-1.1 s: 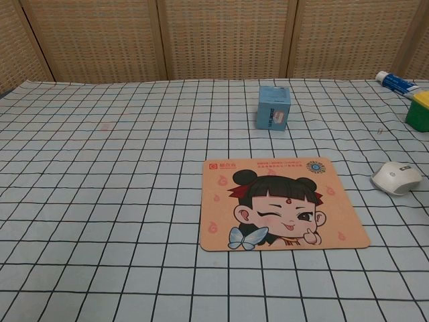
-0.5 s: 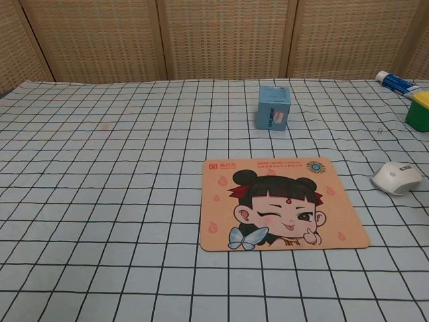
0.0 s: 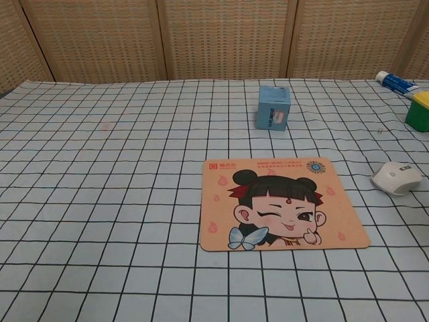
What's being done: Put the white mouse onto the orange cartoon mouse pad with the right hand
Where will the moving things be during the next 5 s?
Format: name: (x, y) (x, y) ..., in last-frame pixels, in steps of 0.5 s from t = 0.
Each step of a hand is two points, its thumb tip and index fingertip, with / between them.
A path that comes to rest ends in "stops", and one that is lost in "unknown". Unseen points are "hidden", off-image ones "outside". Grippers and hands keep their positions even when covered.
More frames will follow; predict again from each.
white computer mouse: (396, 178) (396, 178) (396, 178) (396, 178) (396, 178) (388, 169) (353, 143) (295, 129) (266, 150) (255, 185) (263, 198)
five-fingered robot hand: outside (421, 171)/(385, 128) (410, 183)/(375, 141) (411, 190)/(374, 149) (406, 195)/(372, 160) (394, 187)/(371, 158) (361, 162)/(338, 129) (306, 150)/(279, 119) (279, 167)/(248, 144) (271, 197)/(236, 182) (280, 208)/(242, 197)

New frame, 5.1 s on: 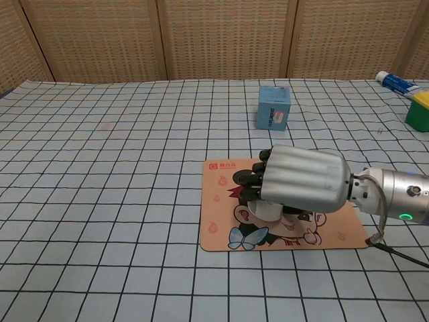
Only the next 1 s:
white computer mouse: (265, 200) (276, 191) (276, 191)
five-fingered robot hand: (283, 209)/(245, 199) (294, 202)/(251, 191) (311, 184)/(254, 164)

